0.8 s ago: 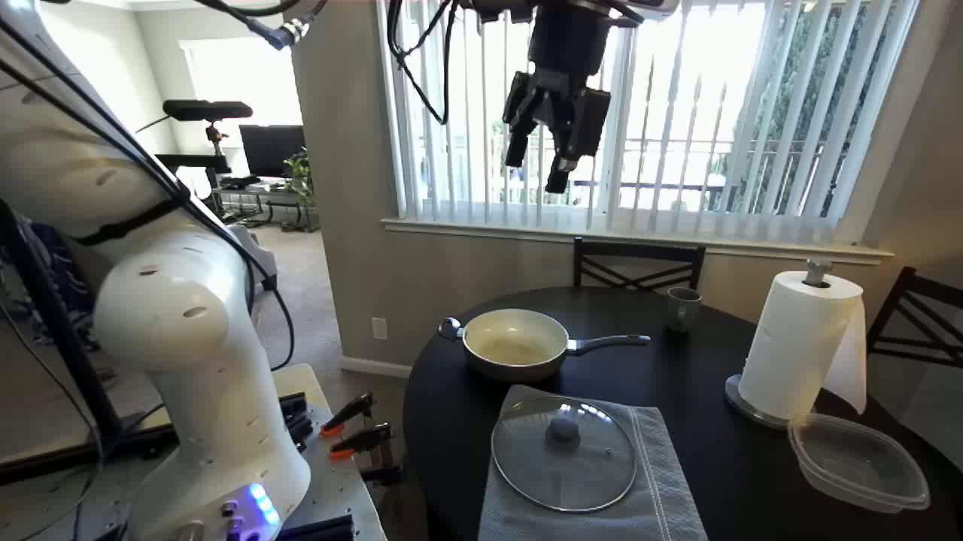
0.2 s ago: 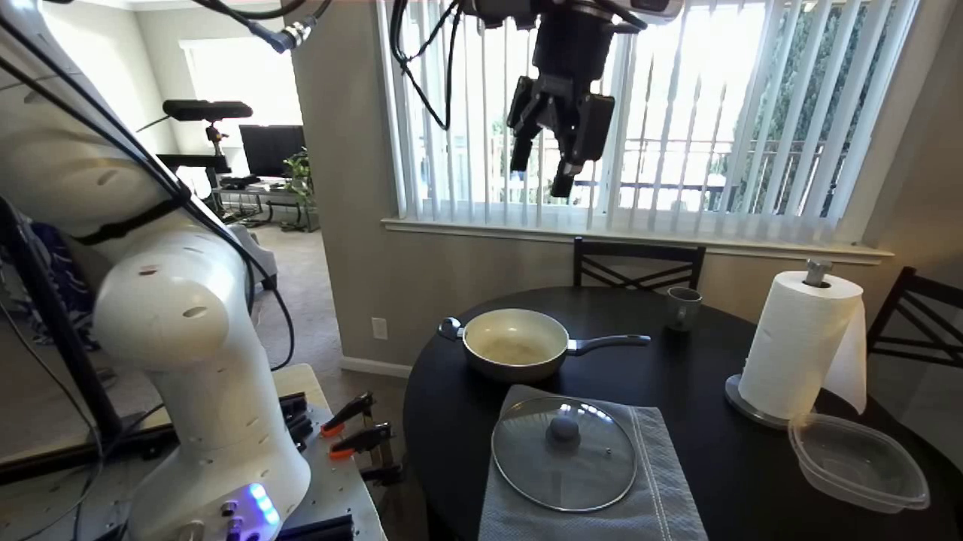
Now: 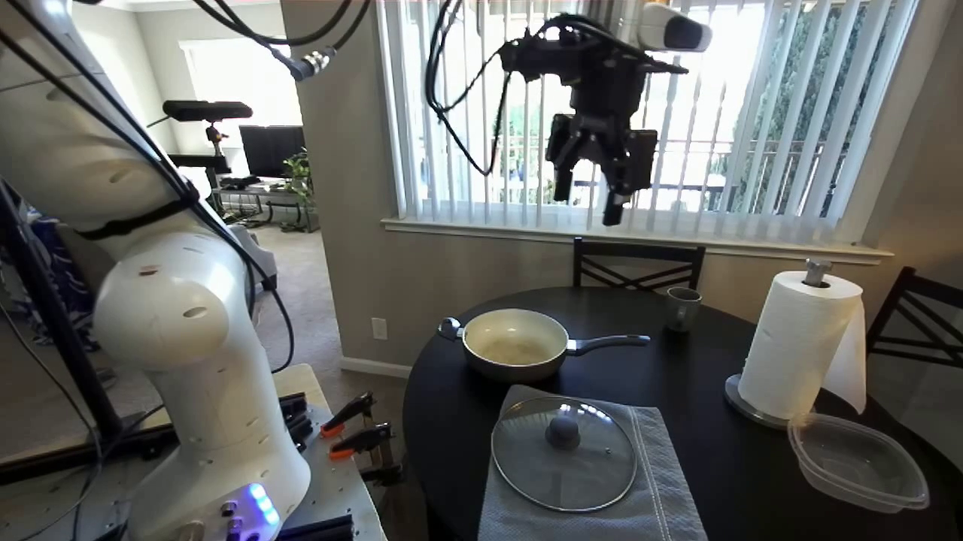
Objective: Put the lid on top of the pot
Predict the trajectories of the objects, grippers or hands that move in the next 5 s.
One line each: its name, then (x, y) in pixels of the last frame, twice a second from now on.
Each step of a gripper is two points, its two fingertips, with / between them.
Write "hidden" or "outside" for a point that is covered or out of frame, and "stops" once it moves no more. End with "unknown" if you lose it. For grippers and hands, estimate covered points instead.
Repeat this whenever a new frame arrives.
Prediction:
gripper: (610, 223)/(565, 202) (730, 259)/(673, 248) (756, 337)/(701, 325) (763, 326)/(707, 315) (715, 344)/(667, 329) (663, 372)/(623, 353) (596, 421)/(564, 396) (582, 439)/(552, 412) (582, 448)/(555, 416) (579, 447)/(558, 419) (575, 445)/(560, 424)

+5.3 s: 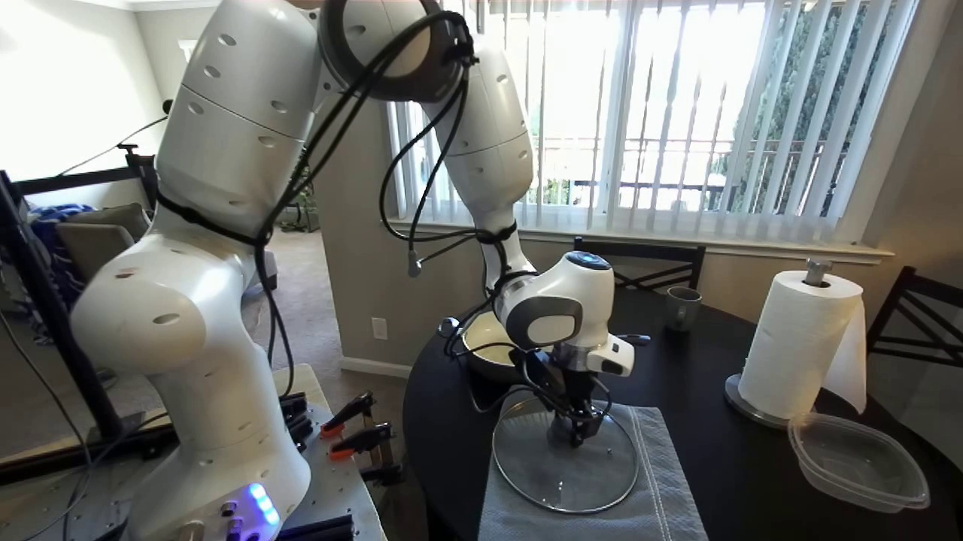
glass lid with dark knob: (564, 449) (577, 414) (558, 373) (536, 338) (524, 340) stops
gripper: (576, 444)/(561, 424) (593, 409)/(574, 391) (571, 365)/(550, 355) (548, 329)/(526, 325) (537, 332)/(516, 329) (530, 327)/(510, 324) (525, 322)/(504, 319) (529, 322)/(508, 318) (533, 324)/(512, 321) (536, 325)/(508, 321) (537, 313)/(504, 311)

